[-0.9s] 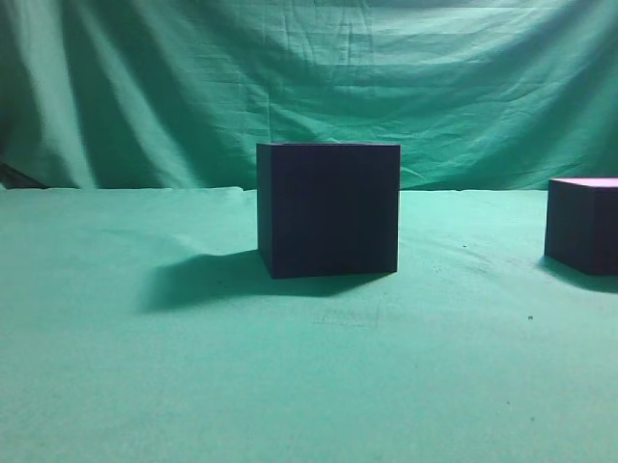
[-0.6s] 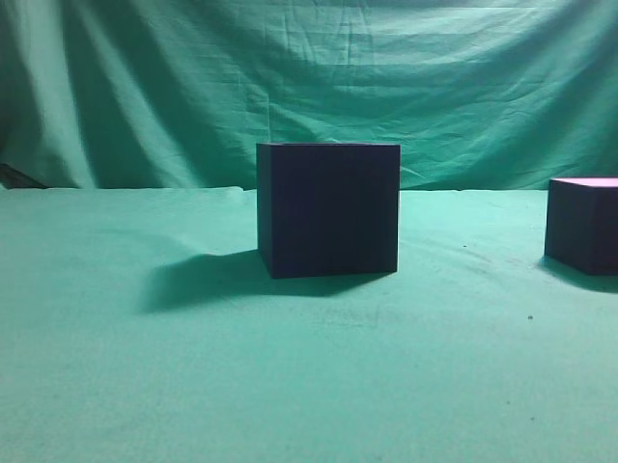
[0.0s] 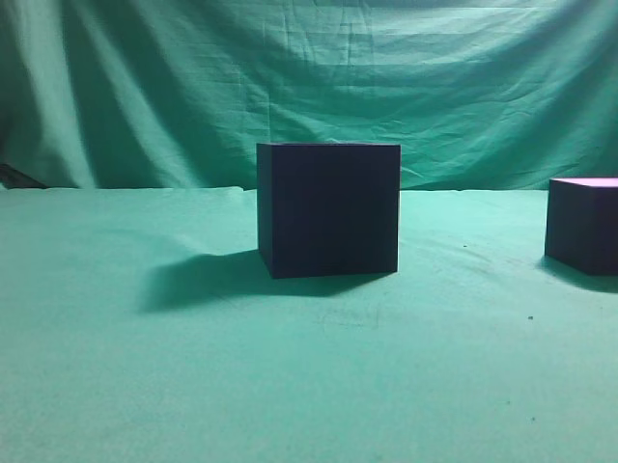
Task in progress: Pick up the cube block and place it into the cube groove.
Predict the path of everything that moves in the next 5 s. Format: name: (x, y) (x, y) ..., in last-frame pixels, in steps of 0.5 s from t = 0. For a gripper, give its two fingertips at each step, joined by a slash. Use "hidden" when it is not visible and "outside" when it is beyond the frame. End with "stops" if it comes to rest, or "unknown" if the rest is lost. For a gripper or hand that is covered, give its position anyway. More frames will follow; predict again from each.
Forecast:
small dark cube block: (601, 226) (601, 226) (601, 226) (601, 226) (601, 226) (599, 226) (521, 107) (316, 51) (320, 85) (340, 99) (353, 108)
large dark box with cube groove: (328, 209) (328, 209) (328, 209) (328, 209) (328, 209) (328, 209) (328, 209) (328, 209) (335, 209) (340, 208) (350, 211)
black robot gripper: outside outside outside outside (572, 146)/(616, 150) (571, 219)/(616, 221) (477, 106)/(561, 113) (266, 24)/(356, 51) (272, 68)/(362, 86) (292, 90)/(383, 102) (304, 101)/(397, 110)

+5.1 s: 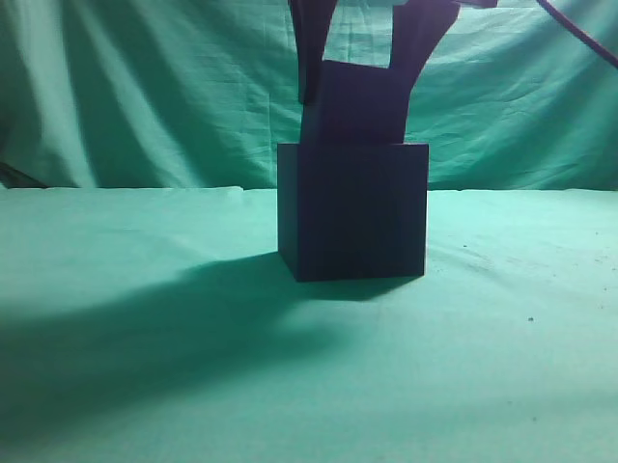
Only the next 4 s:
small dark cube block: (355, 110) (359, 133) hidden hidden hidden hidden hidden hidden hidden
black robot gripper: (306, 104)/(399, 113) (308, 128)/(400, 132) (292, 109)/(405, 119) outside outside outside outside outside outside

